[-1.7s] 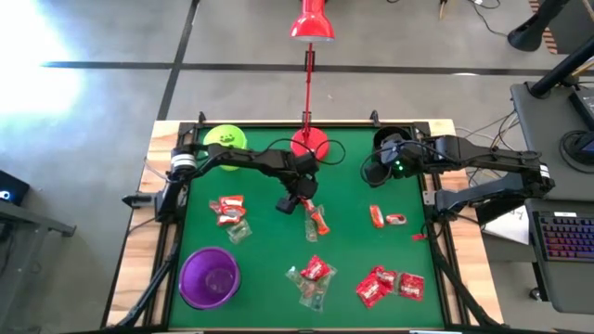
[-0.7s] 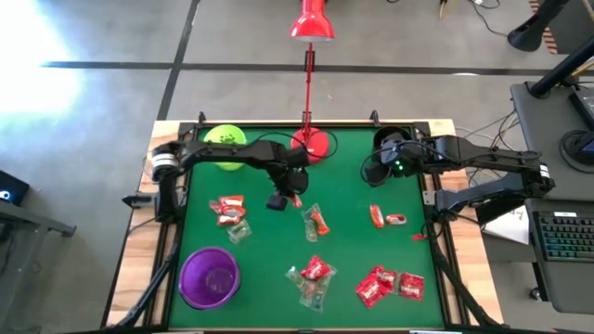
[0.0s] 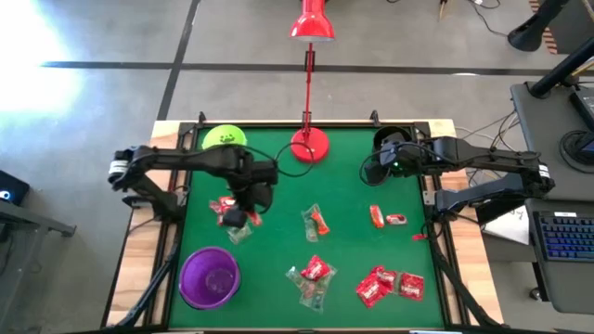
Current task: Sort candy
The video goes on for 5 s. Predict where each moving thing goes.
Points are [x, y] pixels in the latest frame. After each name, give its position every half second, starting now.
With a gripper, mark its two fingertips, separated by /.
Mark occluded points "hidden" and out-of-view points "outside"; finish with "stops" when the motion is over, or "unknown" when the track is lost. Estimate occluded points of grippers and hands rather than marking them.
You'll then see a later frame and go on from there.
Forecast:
orange candy in clear wrapper: [253, 217] [229, 239] [214, 262] [213, 273] hidden [215, 277] stops
robot's left gripper: [250, 213]/[250, 213] [219, 233]/[219, 233] [201, 260]/[201, 260] [203, 268]/[204, 272] [222, 242]/[224, 249] [221, 212]/[223, 219] [211, 193]/[214, 200] stops
robot's right gripper: [373, 167]/[379, 164] [373, 167]/[379, 164] [373, 168]/[379, 165] [372, 172]/[378, 168] [371, 178]/[377, 174] [370, 193]/[376, 190] [367, 201]/[374, 197] [371, 212]/[378, 209] [375, 220]/[382, 217] [375, 223]/[381, 220] [373, 225]/[378, 223]

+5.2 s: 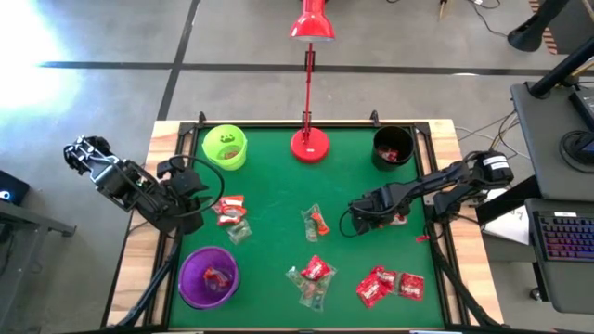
orange and white wrapped candy: [376, 216] [351, 207] [326, 198] [302, 199] [297, 202] [294, 209] [291, 215] [291, 219] [291, 223] [290, 227] [286, 230]
robot's left gripper: [209, 189]/[212, 196] [209, 189]/[212, 196] [223, 197]/[226, 204] [240, 212]/[243, 218] [252, 214]/[254, 221] [274, 225]/[276, 234] [282, 223]/[284, 234] [289, 221]/[291, 232] [295, 219]/[296, 228] stops
robot's right gripper: [375, 224]/[376, 223] [359, 217]/[359, 217] [326, 208]/[326, 208] [304, 210]/[305, 209] [301, 213]/[301, 213] [300, 212]/[300, 212] [294, 227]/[294, 227] [294, 232]/[294, 232] [295, 234]/[295, 234] stops

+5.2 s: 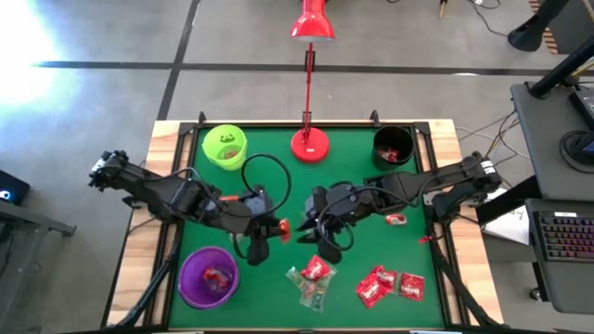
orange and white wrapped candy: [284, 231] [236, 257] [216, 265] [217, 268] [220, 271] stops
robot's left gripper: [285, 229]/[286, 232] [233, 260]/[234, 263] [212, 264]/[213, 268] [205, 256]/[206, 264] [219, 229]/[220, 237] [218, 209]/[219, 217] [216, 206]/[218, 215] [216, 207]/[218, 215] [216, 207]/[217, 215] [214, 210]/[216, 218] [214, 212]/[217, 220]
robot's right gripper: [299, 241]/[299, 232] [320, 243]/[320, 233] [316, 235]/[318, 226] [313, 225]/[317, 216] [311, 212]/[317, 204] [317, 221]/[324, 214] [318, 241]/[325, 235] [307, 253]/[313, 246] [310, 270]/[313, 260] [313, 281]/[312, 270] [315, 276]/[313, 266]

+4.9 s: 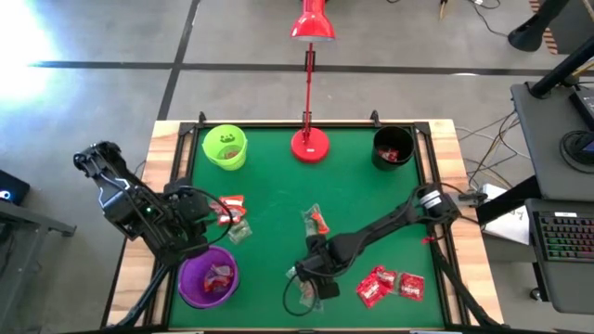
red candy packet: hidden hidden [310, 220] hidden hidden hidden hidden hidden hidden hidden [400, 130]
robot's left gripper: [214, 212]/[217, 220] [213, 214]/[215, 222] [214, 212]/[216, 220] [221, 187]/[224, 195] [201, 131]/[207, 138] [177, 102]/[185, 105] [154, 85]/[164, 85] [136, 79]/[145, 78] [148, 85]/[157, 86] [142, 87]/[151, 89] [142, 91]/[151, 93]
robot's right gripper: [315, 276]/[313, 266] [313, 271]/[313, 269] [307, 247]/[307, 247] [335, 189]/[335, 189] [355, 141]/[355, 141] [373, 113]/[373, 113] [376, 91]/[377, 91] [381, 68]/[381, 68] [390, 79]/[390, 79] [391, 113]/[391, 113] [393, 125]/[393, 125]

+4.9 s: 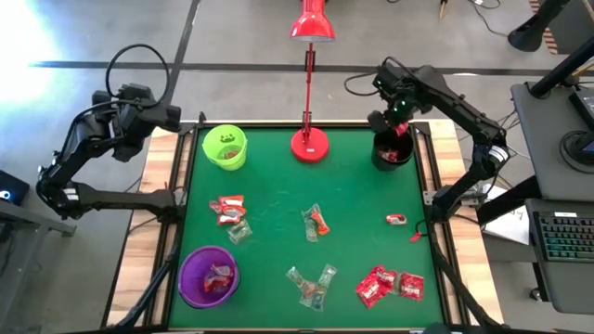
red candy packet: [399, 128] [402, 135] [401, 139] [399, 143] [393, 150] [390, 154] stops
robot's left gripper: [142, 90]/[151, 92] [146, 91]/[155, 93] [147, 89]/[156, 92] [145, 88]/[154, 91] [141, 85]/[150, 87] [155, 87]/[164, 91] [201, 110]/[207, 117] [226, 143]/[228, 150] [224, 173]/[225, 180] [228, 190]/[228, 196] [230, 194]/[231, 200]
robot's right gripper: [392, 124]/[392, 124] [395, 133]/[395, 133] [393, 136]/[394, 136] [391, 139]/[392, 139] [389, 141]/[395, 138] [382, 140]/[388, 137] [379, 137]/[385, 134] [378, 136]/[385, 133] [378, 138]/[384, 134] [374, 144]/[380, 140] [373, 144]/[379, 140]

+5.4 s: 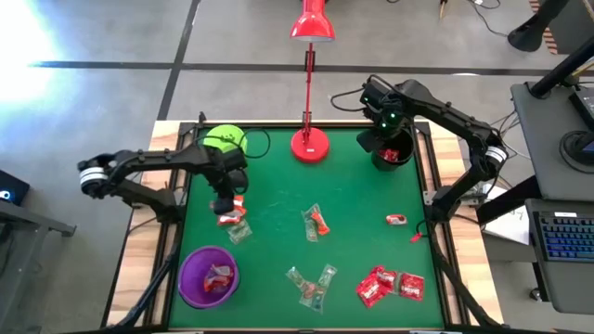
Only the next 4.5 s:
orange and white wrapped candy: [231, 200] [231, 200] [231, 199] [229, 201] [223, 211] [213, 255] [212, 269] [211, 280] stops
robot's left gripper: [234, 197]/[234, 202] [234, 200]/[235, 205] [233, 199]/[234, 203] [232, 199]/[232, 199] [226, 212]/[226, 212] [213, 258]/[213, 258] [210, 273]/[210, 274] [211, 266]/[210, 272] [218, 219]/[218, 226] [214, 210]/[214, 217]
robot's right gripper: [373, 144]/[379, 140] [373, 144]/[380, 140] [373, 144]/[380, 140] [373, 144]/[380, 140] [373, 144]/[379, 140] [376, 149]/[382, 145] [371, 159]/[377, 155] [367, 173]/[373, 168] [366, 194]/[371, 187] [371, 226]/[377, 218]

